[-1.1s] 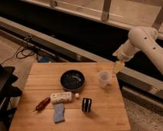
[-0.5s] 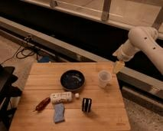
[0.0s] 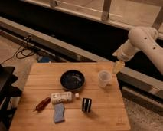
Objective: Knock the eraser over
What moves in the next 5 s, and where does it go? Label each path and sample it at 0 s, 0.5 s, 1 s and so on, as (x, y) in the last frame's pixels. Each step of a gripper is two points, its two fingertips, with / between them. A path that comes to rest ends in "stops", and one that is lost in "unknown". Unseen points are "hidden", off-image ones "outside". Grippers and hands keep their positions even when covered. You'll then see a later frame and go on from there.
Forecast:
robot's right gripper: (114, 73)/(113, 58) (114, 73)/(113, 58) (114, 73)/(113, 58) (114, 73)/(113, 58) (114, 73)/(114, 57) (115, 72)/(114, 57) (115, 72)/(115, 56) (109, 81)/(106, 64) (113, 96)/(108, 78) (110, 95)/(105, 77) (108, 95)/(104, 79)

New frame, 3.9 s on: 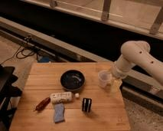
robot's right gripper: (112, 95)/(107, 77) (110, 94)/(105, 76) (109, 95)/(104, 78) (107, 94)/(103, 81) (104, 91)/(103, 85) (103, 90)/(103, 88) (100, 99)/(99, 98) (98, 101)/(98, 100) (96, 100)/(96, 99) (92, 100)/(92, 99) (91, 101)/(91, 100)

